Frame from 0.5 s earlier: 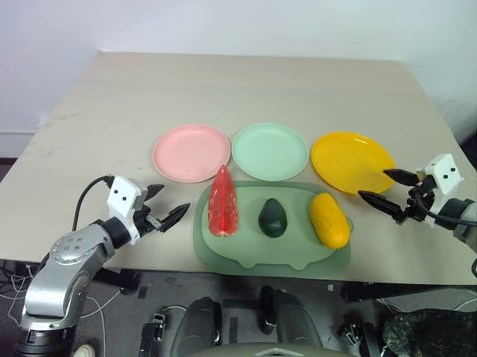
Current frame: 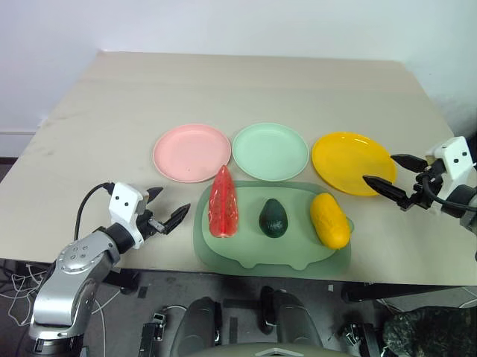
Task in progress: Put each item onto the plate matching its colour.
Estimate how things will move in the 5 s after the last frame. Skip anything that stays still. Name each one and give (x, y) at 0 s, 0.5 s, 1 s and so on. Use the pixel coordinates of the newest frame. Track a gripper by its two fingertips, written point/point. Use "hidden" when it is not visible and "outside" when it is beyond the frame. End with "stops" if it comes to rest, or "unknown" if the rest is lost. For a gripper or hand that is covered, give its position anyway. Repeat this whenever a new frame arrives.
yellow mango: (329, 220) (329, 220) (329, 220) (335, 208) (344, 187) (353, 167) stops
left gripper: (163, 187)/(191, 204) (168, 184)/(194, 201) (172, 181)/(198, 198) (169, 180)/(195, 196) (162, 180)/(189, 195) (155, 179)/(183, 195) (156, 177)/(185, 193) stops
right gripper: (362, 176)/(391, 156) (342, 196)/(371, 179) (322, 215)/(351, 202) (320, 208)/(347, 196) (332, 183)/(358, 171) (344, 157)/(369, 147) (303, 186)/(326, 163) (258, 226)/(276, 202) (262, 225)/(278, 201) (265, 222)/(279, 198) (265, 222)/(279, 197)

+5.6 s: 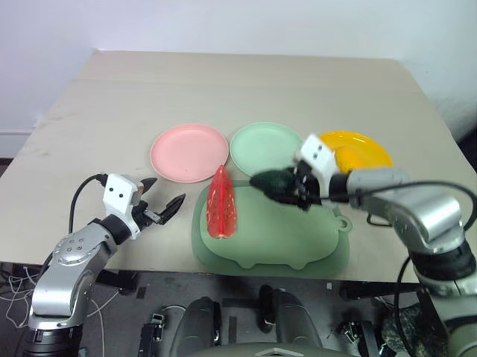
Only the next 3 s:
dark green avocado: (271, 181) (268, 155) (266, 159) (262, 167) stops
red watermelon slice: (223, 204) (223, 204) (225, 205) (227, 207) (223, 140) (191, 141) (186, 141)
left gripper: (157, 178)/(186, 194) (173, 162)/(202, 179) (198, 179)/(226, 194) (214, 201)/(241, 210) (209, 141)/(237, 144) (179, 140)/(204, 137) (123, 112)/(156, 104)
right gripper: (264, 193)/(280, 170) (260, 165)/(275, 144) (262, 158)/(278, 131) (266, 155)/(285, 126) (268, 147)/(289, 118) (271, 154)/(292, 125) (298, 148)/(322, 122)

